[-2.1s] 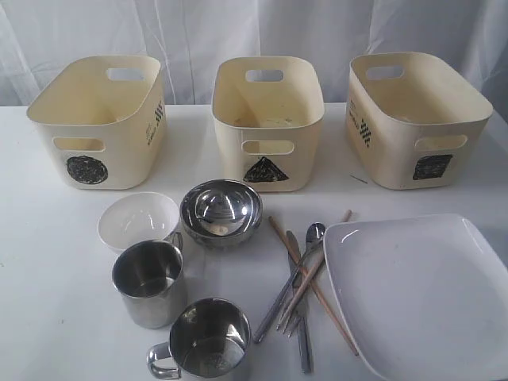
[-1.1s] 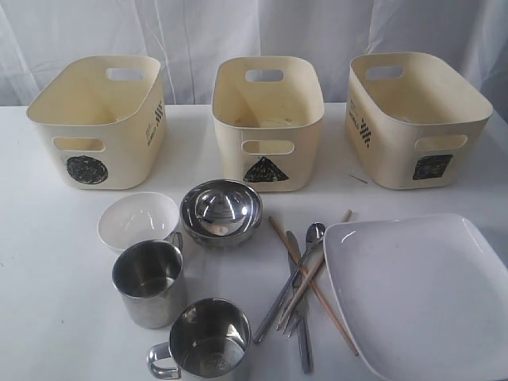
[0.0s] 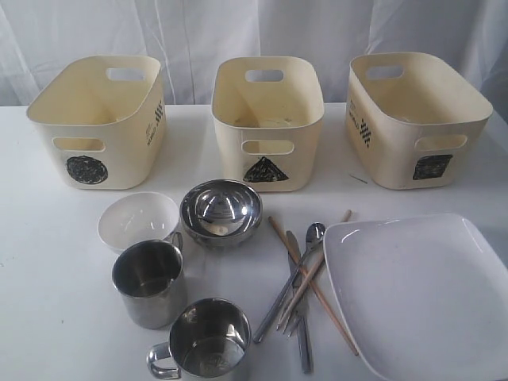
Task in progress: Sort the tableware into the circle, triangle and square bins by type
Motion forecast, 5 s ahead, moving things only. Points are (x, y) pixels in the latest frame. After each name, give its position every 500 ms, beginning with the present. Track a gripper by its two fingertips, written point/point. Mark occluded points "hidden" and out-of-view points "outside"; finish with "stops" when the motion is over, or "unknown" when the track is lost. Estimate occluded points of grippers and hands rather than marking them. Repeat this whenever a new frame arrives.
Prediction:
robot's left gripper: outside (106, 143)/(122, 144) (123, 166)/(138, 167) (157, 171)/(170, 177) (174, 165)/(189, 168) (161, 105)/(181, 119) (140, 83)/(168, 100) (142, 127)/(176, 149) (112, 155)/(146, 164) (140, 186)/(172, 192) (144, 193)/(189, 200)

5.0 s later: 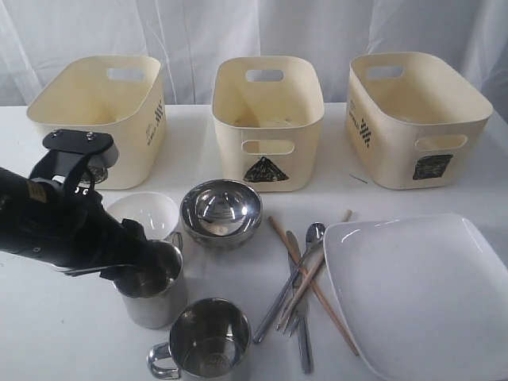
steel mug: (150, 283) (150, 283) (150, 283) (150, 283) (147, 281) (132, 267) (60, 69) (87, 62) (112, 98) (113, 110) (90, 129)
robot's left gripper: (144, 193)/(189, 200) (125, 196)/(171, 199) (134, 214)/(178, 218) (141, 218)/(184, 223) (154, 225)/(173, 227) (133, 189)/(140, 191) outside outside (128, 36)/(134, 37) (133, 51)/(139, 52) (107, 42)/(136, 43)

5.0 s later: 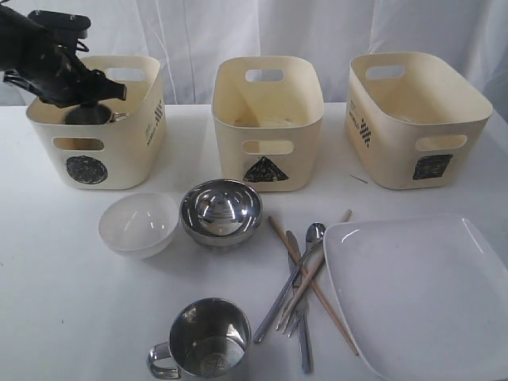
robot's left gripper: (107, 42)/(136, 43) (72, 1)/(106, 1) outside outside/(25, 59) (26, 103)/(63, 96) (92, 141)/(132, 137) (123, 151)/(159, 147) (132, 159)/(167, 155) (133, 165)/(168, 161) (133, 168)/(168, 166) (134, 184)/(169, 182)

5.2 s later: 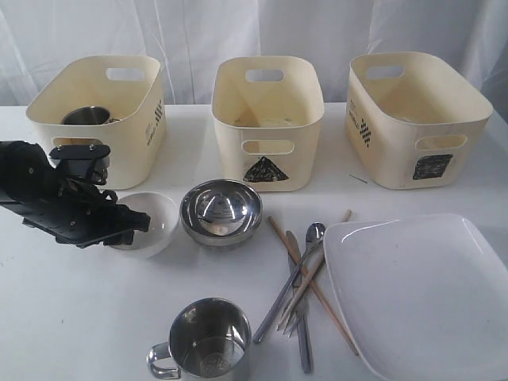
white bowl: (139, 225) (128, 209) (117, 194) (114, 167) (113, 136) (112, 105) stops
robot's left gripper: (134, 185)/(169, 184) (147, 178)/(156, 177) (121, 138)/(130, 138) outside/(91, 1) outside (109, 35)/(117, 35) (105, 45)/(128, 42) (71, 4)/outside outside (19, 65)/(55, 60) (151, 142)/(184, 145)

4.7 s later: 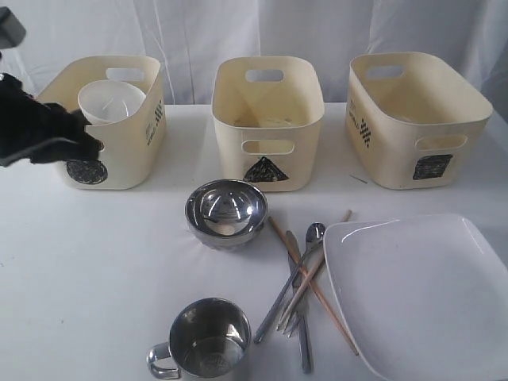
steel bowl: (226, 214) (226, 214) (226, 214) (226, 214) (226, 214) (226, 214) (226, 214) (225, 214) (224, 210) (161, 131) (122, 95)
robot's left gripper: (65, 92)/(100, 89) (189, 171)/(220, 177) (190, 136)/(231, 140) (207, 144)/(247, 144) (203, 159)/(241, 159) (211, 147)/(249, 147) (213, 165)/(250, 166) (222, 161)/(240, 161) (224, 142)/(240, 145) (144, 48)/(162, 51) outside

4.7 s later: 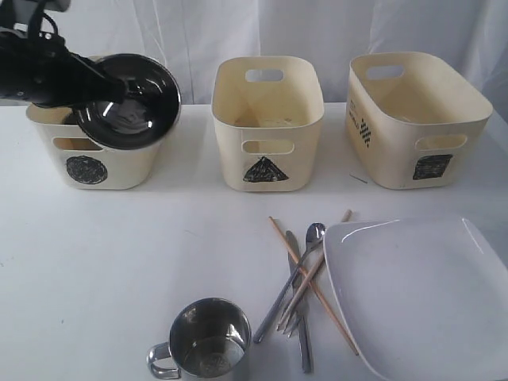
steel bowl: (127, 102) (119, 91) (111, 81) (104, 76) (101, 82) (98, 120) (103, 124) stops
robot's left gripper: (96, 18)/(115, 20) outside outside (80, 15)/(95, 15) (80, 22)/(95, 22) (66, 1)/(93, 1) (77, 18)/(100, 18) (96, 104)/(120, 105) (167, 196)/(190, 204) (198, 210)/(230, 239) (214, 208)/(242, 243)

